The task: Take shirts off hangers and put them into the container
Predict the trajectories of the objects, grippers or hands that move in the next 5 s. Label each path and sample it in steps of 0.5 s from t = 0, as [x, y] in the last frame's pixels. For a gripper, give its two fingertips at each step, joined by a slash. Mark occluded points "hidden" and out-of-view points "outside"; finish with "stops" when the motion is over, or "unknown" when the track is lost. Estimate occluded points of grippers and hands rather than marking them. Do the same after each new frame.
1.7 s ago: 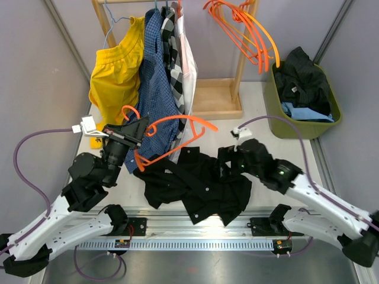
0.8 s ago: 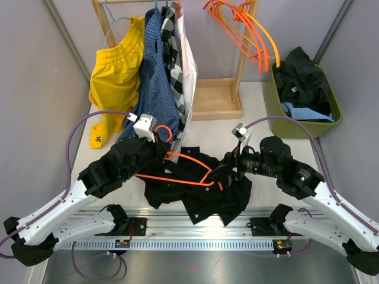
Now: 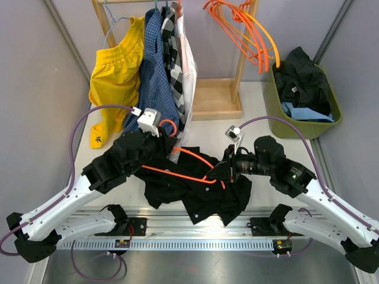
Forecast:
orange plastic hanger: [181, 163] [182, 165] [245, 110] [239, 88] [219, 57] [218, 29] [224, 26] [232, 31] stops
black button-up shirt: [196, 184] [196, 184] [196, 184] [196, 184] [196, 184] [196, 184] [196, 184] [196, 184] [196, 184] [192, 184] [186, 185]
robot's left gripper: [172, 136]/[176, 138] [160, 128]/[180, 134] [134, 132]/[152, 137] [139, 135]/[158, 141] [138, 137]/[156, 143] [138, 138]/[155, 144] [138, 138]/[155, 144] [139, 138]/[156, 144] [141, 140]/[158, 145] stops
robot's right gripper: [207, 174]/[209, 172] [212, 173]/[213, 172] [274, 144]/[277, 143] [252, 117]/[255, 116] [240, 80]/[243, 79] [242, 44]/[244, 44] [244, 51]/[247, 51] [242, 58]/[254, 58] [215, 125]/[231, 119] [178, 192]/[194, 183] [171, 186]/[189, 179]

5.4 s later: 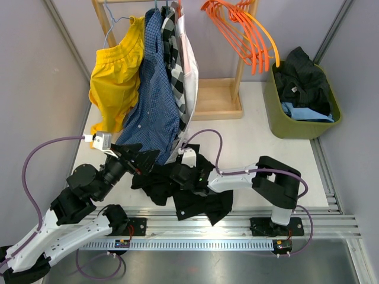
black button-up shirt: [187, 186] [230, 171] [266, 129] [304, 81] [321, 44] [314, 70] [306, 83] stops
robot's left gripper: [142, 144]/[159, 149] [143, 145]/[159, 149] [147, 146]/[163, 151] [147, 147]/[163, 151] [144, 146]/[160, 151] [147, 145]/[164, 150] [147, 149]/[163, 153] [143, 150]/[160, 154] [133, 148]/[149, 153] [132, 148]/[148, 152] [136, 146]/[153, 150]
robot's right gripper: [186, 181]/[186, 181] [234, 163]/[234, 163] [292, 121]/[292, 121] [334, 30]/[334, 30] outside [321, 73]/[321, 73] [302, 95]/[302, 95] [297, 76]/[310, 91] [275, 89]/[295, 100] [243, 130]/[257, 125] [239, 146]/[248, 133]

